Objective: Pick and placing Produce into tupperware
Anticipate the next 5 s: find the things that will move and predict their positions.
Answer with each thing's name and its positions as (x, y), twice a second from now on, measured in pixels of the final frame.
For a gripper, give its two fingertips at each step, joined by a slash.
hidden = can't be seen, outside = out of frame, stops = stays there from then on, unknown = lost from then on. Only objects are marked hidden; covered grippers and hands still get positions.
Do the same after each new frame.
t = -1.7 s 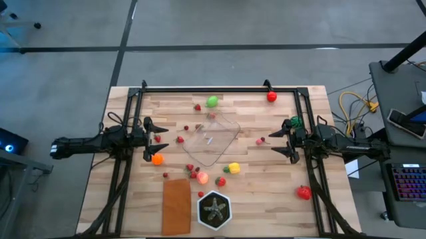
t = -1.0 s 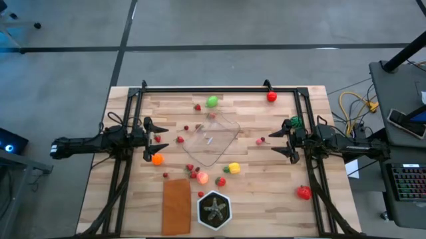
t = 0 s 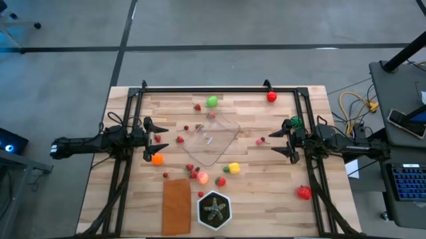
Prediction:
robot's right gripper: (270, 148)/(268, 136) (270, 148)/(268, 136) (270, 148)/(268, 136) (270, 148)/(268, 136) (270, 148)/(268, 136) (270, 148)/(268, 136) (270, 148)/(268, 136) (270, 148)/(268, 136) (282, 139)/(281, 126) (279, 135)/(278, 120) (286, 104)/(298, 102)

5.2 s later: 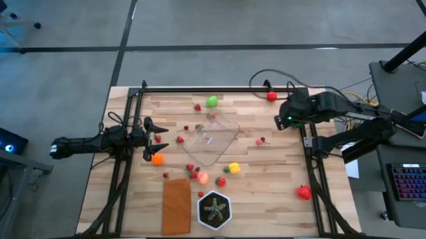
green toy watermelon: (296, 122) (296, 122) (296, 122) (296, 122) (296, 122) (296, 122) (295, 123) (292, 128) (288, 130) (286, 131) (284, 130)
robot's left gripper: (169, 132)/(169, 144) (170, 133)/(169, 141) (170, 133)/(170, 141) (167, 124)/(169, 130) (164, 120)/(168, 127) (165, 120)/(169, 127) (163, 119)/(168, 125) stops
robot's right gripper: (283, 118)/(294, 113) (296, 117)/(308, 116) (296, 117)/(309, 116) (283, 115)/(295, 115) (289, 123)/(301, 124) (289, 117)/(303, 121) (291, 119)/(303, 126) (288, 123)/(300, 129) (284, 125)/(295, 131) (280, 127)/(292, 134) (281, 127)/(291, 134)

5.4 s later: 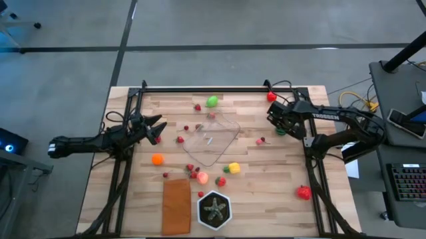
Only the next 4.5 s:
green toy watermelon: (281, 129) (253, 128) (225, 126) (211, 138) (199, 146) (196, 151) stops
robot's left gripper: (162, 117)/(167, 123) (162, 117)/(167, 123) (162, 117)/(167, 123) (164, 118)/(168, 125) (164, 119)/(168, 125) (156, 108)/(158, 114) (155, 106)/(155, 113) (158, 133)/(163, 141) (152, 146)/(159, 154) (156, 151)/(162, 160)
robot's right gripper: (276, 126)/(286, 132) (240, 100)/(250, 98) (215, 125)/(222, 119) (211, 132)/(221, 123) (209, 122)/(221, 113) (207, 114)/(220, 106) (211, 115)/(224, 107) (212, 114)/(225, 106) (214, 115)/(227, 106) (216, 115)/(229, 107)

